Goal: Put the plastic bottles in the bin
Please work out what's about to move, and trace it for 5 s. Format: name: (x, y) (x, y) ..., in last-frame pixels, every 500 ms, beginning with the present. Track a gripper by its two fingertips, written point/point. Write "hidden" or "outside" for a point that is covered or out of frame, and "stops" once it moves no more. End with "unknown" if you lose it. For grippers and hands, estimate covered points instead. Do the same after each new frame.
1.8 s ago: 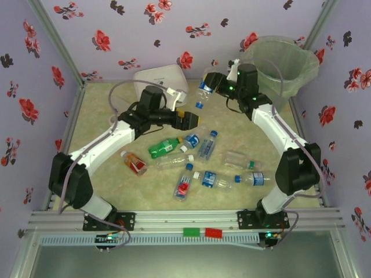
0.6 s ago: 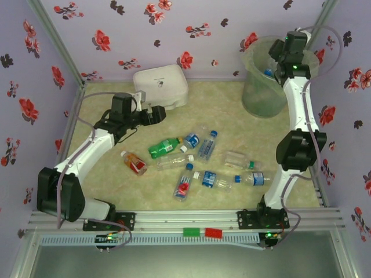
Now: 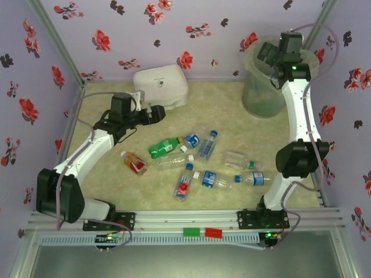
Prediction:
clear bottle with blue cap and blue label: (255, 179) (255, 179) (255, 179) (255, 179) (255, 180) (255, 182) (264, 141) (260, 71) (265, 74) (270, 77) (272, 78)
robot's left gripper: (147, 115)/(164, 111) (154, 114)/(169, 110) (155, 118)/(170, 114) (153, 117)/(168, 113) (153, 118)/(168, 114) (152, 118)/(167, 114) (140, 116)/(156, 111) (131, 116)/(148, 109) (124, 119)/(141, 110) (118, 123)/(136, 113) (113, 125)/(130, 114)
robot's right gripper: (267, 51)/(288, 61) (244, 110)/(265, 119) (253, 153)/(269, 169) (253, 168)/(266, 184) (254, 177)/(262, 191) (253, 175)/(258, 184) (257, 136)/(265, 143) (256, 66)/(263, 72) (277, 40)/(282, 47) (275, 39)/(287, 56) (270, 33)/(285, 50)

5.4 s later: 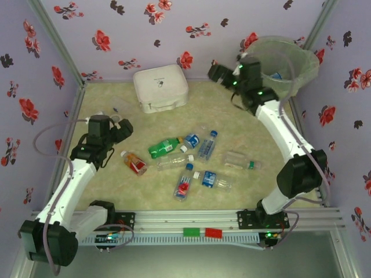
tea bottle with red and gold label: (134, 163) (134, 163) (134, 163) (134, 162) (134, 144) (149, 111) (172, 104) (179, 106) (189, 106) (219, 84) (252, 65)
robot's left gripper: (108, 136)/(126, 125) (125, 166)/(144, 156) (128, 173)/(146, 162) (131, 170)/(143, 162) (127, 161)/(137, 156) (145, 109)/(155, 108) (173, 112)/(182, 115) (179, 113)/(187, 117) (174, 111)/(191, 118) (141, 115)/(161, 112) (138, 126)/(156, 118)
robot's right gripper: (213, 71)/(230, 79) (195, 115)/(214, 118) (190, 119)/(209, 120) (192, 122)/(211, 124) (192, 122)/(210, 124) (187, 108)/(203, 107) (180, 100)/(192, 101) (178, 101)/(186, 103) (182, 101)/(189, 103) (217, 73)/(226, 78) (266, 42)/(276, 48)

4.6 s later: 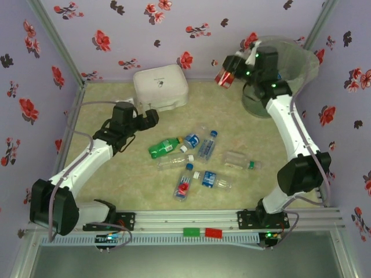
tea bottle with red and gold label: (229, 72) (257, 64) (274, 58) hidden hidden hidden hidden hidden hidden hidden hidden
clear bottle with green neck band: (241, 161) (241, 161) (241, 161) (241, 161) (241, 161) (241, 161) (240, 161) (240, 159) (239, 157) (239, 157) (242, 154)
robot's left gripper: (136, 119)/(155, 114) (139, 127)/(157, 120) (143, 133)/(160, 126) (144, 131)/(161, 125) (146, 120)/(163, 114) (147, 121)/(163, 115) (145, 124)/(161, 118) (144, 123)/(161, 117) (143, 122)/(159, 116) stops
robot's right gripper: (226, 62)/(235, 67) (270, 44)/(280, 51) (272, 44)/(289, 58) (263, 49)/(283, 59) (229, 117)/(251, 123) (230, 150)/(246, 165) (232, 151)/(240, 170) (235, 148)/(239, 168) (233, 150)/(238, 167) (229, 150)/(237, 166) (229, 152)/(236, 165)

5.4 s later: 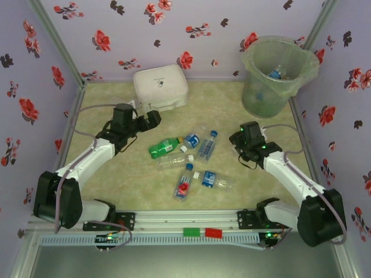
clear bottle with green neck band: (248, 142) (260, 85) (268, 63) (272, 63) (273, 64) (268, 68) stops
green bottle with yellow cap: (165, 147) (165, 147) (165, 147) (165, 147) (165, 147) (165, 147) (165, 147) (164, 146) (162, 143) (164, 139) (178, 124)
robot's left gripper: (141, 122)/(157, 115) (146, 114)/(161, 106) (146, 121)/(161, 113) (143, 126)/(159, 118) (143, 125)/(160, 120) (148, 130)/(166, 133) (153, 142)/(169, 147) (152, 146)/(167, 151) (153, 147)/(163, 151) (152, 145)/(162, 148) (163, 119)/(173, 121)
robot's right gripper: (235, 139)/(242, 149) (247, 96)/(256, 104) (265, 46)/(273, 55) (266, 46)/(275, 56) (267, 40)/(281, 56) (228, 79)/(246, 88) (208, 121)/(225, 129) (211, 120)/(228, 128) (213, 123)/(229, 132) (209, 121)/(225, 130) (199, 107)/(212, 113)

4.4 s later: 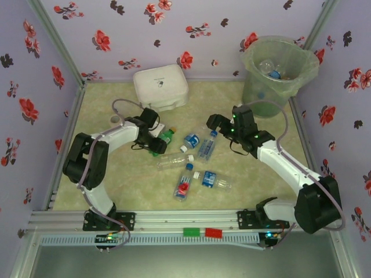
green bottle with yellow cap: (162, 142) (175, 127) (188, 111) (195, 111) (202, 109) (234, 96) (273, 59) (276, 56) hidden hidden hidden
robot's left gripper: (152, 147)/(163, 150) (159, 123)/(169, 125) (181, 117)/(190, 118) (189, 120)/(198, 122) (188, 121)/(199, 123) (162, 117)/(179, 113) (160, 123)/(177, 117) (158, 127)/(176, 122) (155, 126)/(174, 125) (157, 138)/(174, 143) (162, 153)/(177, 161)
robot's right gripper: (211, 121)/(227, 130) (201, 110)/(215, 117) (193, 99)/(202, 106) (192, 105)/(199, 110) (194, 108)/(200, 111) (231, 89)/(239, 94) (273, 52)/(282, 60) (274, 50)/(283, 57) (272, 42)/(290, 54) (250, 59)/(271, 68) (223, 123)/(240, 132)

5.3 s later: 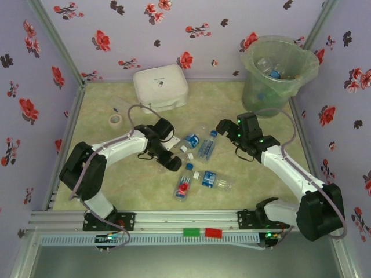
clear unlabelled bottle with white cap: (174, 161) (174, 162) (171, 159) (171, 155) (181, 127) (189, 116) (196, 124) (219, 105) (242, 87) (254, 77) (258, 72)
clear bottle with white cap and blue label: (194, 138) (194, 138) (191, 133) (190, 129) (191, 132) stops
robot's left gripper: (162, 158)/(177, 167) (161, 162)/(173, 171) (162, 164)/(171, 170) (164, 158)/(172, 163) (179, 128)/(187, 130) (187, 122)/(194, 123) (193, 132)/(200, 134) (188, 125)/(203, 129) (152, 119)/(168, 111) (150, 126)/(167, 118) (151, 129)/(168, 122)
robot's right gripper: (221, 127)/(237, 139) (215, 127)/(231, 138) (214, 127)/(229, 138) (205, 121)/(218, 132) (198, 112)/(207, 122) (191, 110)/(198, 117) (191, 113)/(196, 118) (205, 116)/(212, 121) (241, 87)/(249, 94) (269, 46)/(278, 55) (286, 43)/(294, 53)

